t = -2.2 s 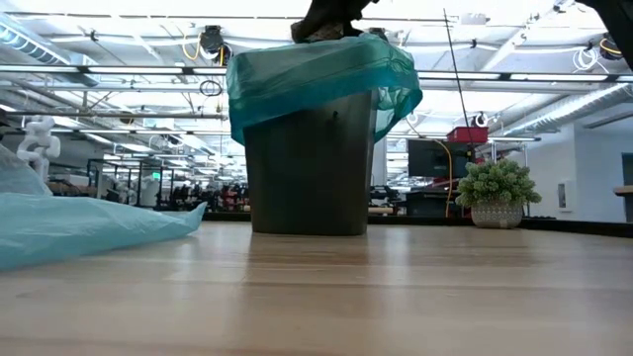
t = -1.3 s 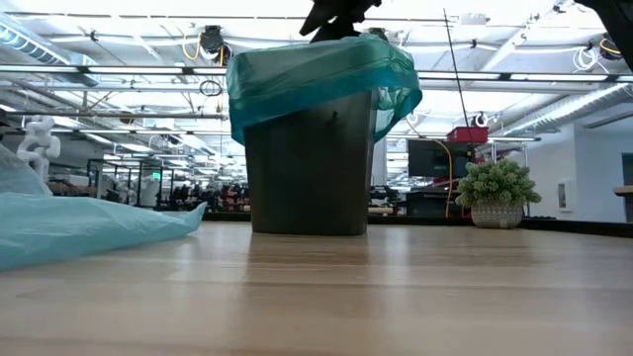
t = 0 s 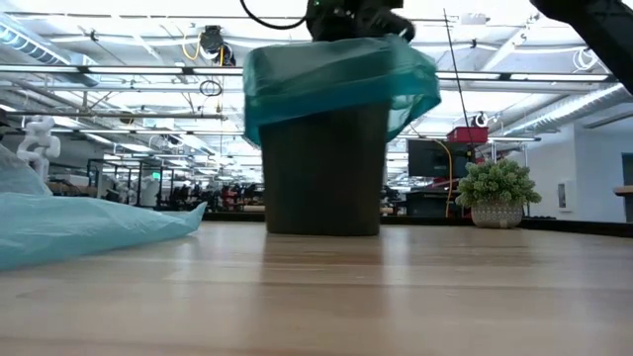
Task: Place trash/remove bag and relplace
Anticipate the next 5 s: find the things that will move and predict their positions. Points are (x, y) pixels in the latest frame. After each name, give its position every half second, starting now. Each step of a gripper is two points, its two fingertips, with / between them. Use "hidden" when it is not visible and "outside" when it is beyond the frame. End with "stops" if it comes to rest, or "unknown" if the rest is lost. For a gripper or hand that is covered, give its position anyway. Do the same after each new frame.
black trash bin: (329, 138) (335, 138) (340, 138) (344, 138) (349, 138) stops
teal bin liner bag: (339, 85) (345, 85) (351, 84) (355, 84) (361, 84) stops
robot's right gripper: (361, 107)/(361, 107) (346, 102)/(346, 102) (319, 110)/(319, 110) (329, 145)/(329, 145) (345, 175)/(345, 175) (330, 135)/(330, 135) (341, 122)/(341, 122) (325, 82)/(325, 82) (374, 41)/(374, 41) (425, 15)/(425, 15) (624, 4)/(624, 4)

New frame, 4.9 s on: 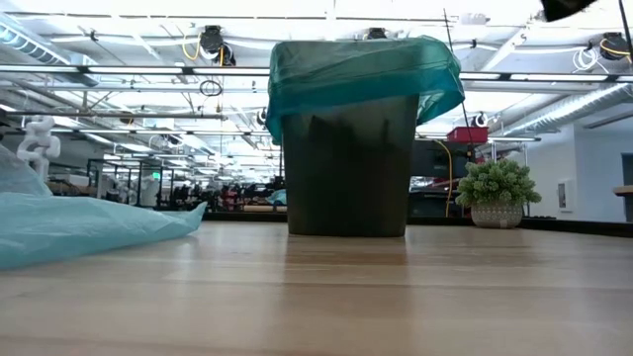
black trash bin: (351, 138) (351, 138) (351, 138) (351, 138) (351, 138) (351, 138) (351, 138) (348, 138) (343, 139) (338, 139) (336, 139)
teal bin liner bag: (363, 84) (363, 84) (363, 84) (362, 83) (361, 82) (359, 81) (361, 83) (354, 84) (350, 84) stops
crumpled brown paper 2: hidden hidden hidden hidden hidden hidden hidden (596, 222) (567, 202) (538, 181) (476, 117)
robot's right gripper: outside outside (621, 191)/outside (604, 188)/(602, 184) (625, 217)/(615, 210) outside outside (599, 215)/(599, 215) (558, 221)/(558, 221) (528, 188)/(528, 188) (503, 120)/(503, 120)

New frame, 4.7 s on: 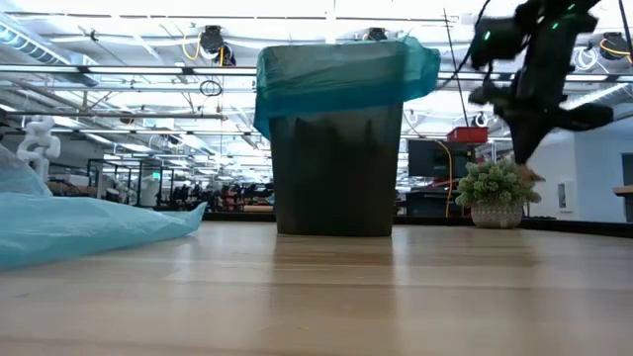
crumpled brown paper 2: (526, 173) (443, 80) (367, 10) hidden hidden hidden hidden hidden hidden hidden hidden
robot's right gripper: (521, 163)/(521, 163) (458, 71)/(458, 71) outside (363, 6)/(365, 24) outside outside outside outside outside outside outside

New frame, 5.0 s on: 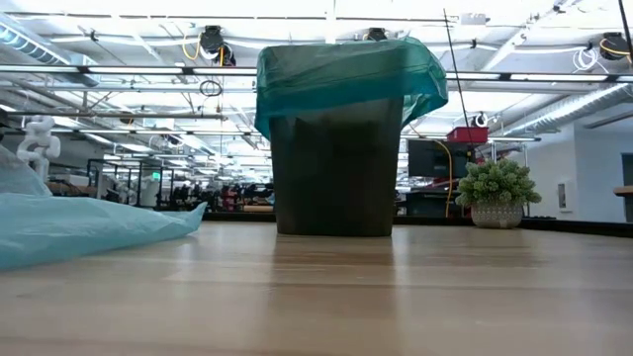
robot's right gripper: outside outside (336, 55)/(338, 59) (352, 44)/(358, 68) (464, 15)/(463, 44) (595, 25)/(579, 58) outside outside outside (588, 37)/(588, 37) outside

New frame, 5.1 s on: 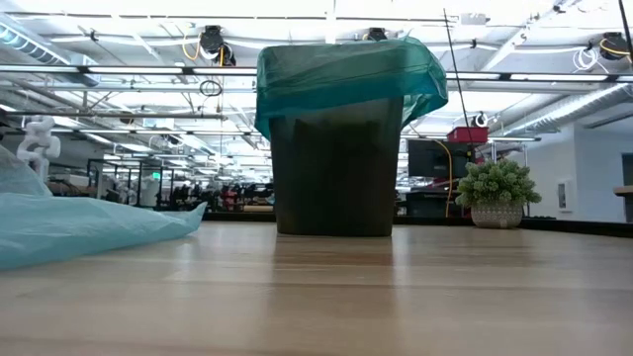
robot's right gripper: outside outside outside outside outside outside (520, 18)/(520, 18) outside outside (338, 26)/(338, 26) (331, 91)/(330, 91)

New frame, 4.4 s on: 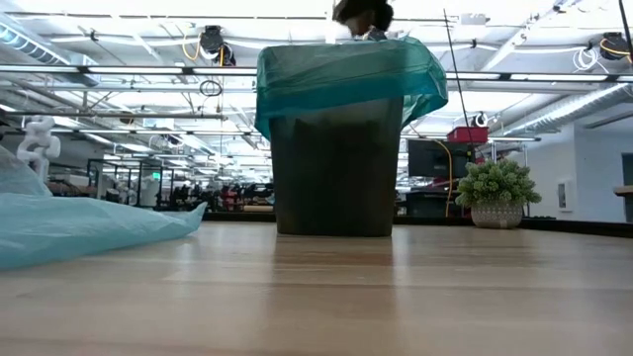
teal bin liner bag: (349, 84) (348, 84) (348, 84) (347, 84) (346, 78) (346, 73) (346, 67) (351, 63) (353, 61) (352, 59) (352, 48)
robot's right gripper: (345, 13)/(345, 13) (332, 84)/(332, 84) (326, 120)/(326, 120) (328, 139)/(328, 139) (323, 169)/(323, 169) (335, 188)/(335, 188) (353, 173)/(353, 173) (359, 141)/(353, 146) (362, 98)/(352, 113) (366, 63)/(351, 83) outside/(336, 15)

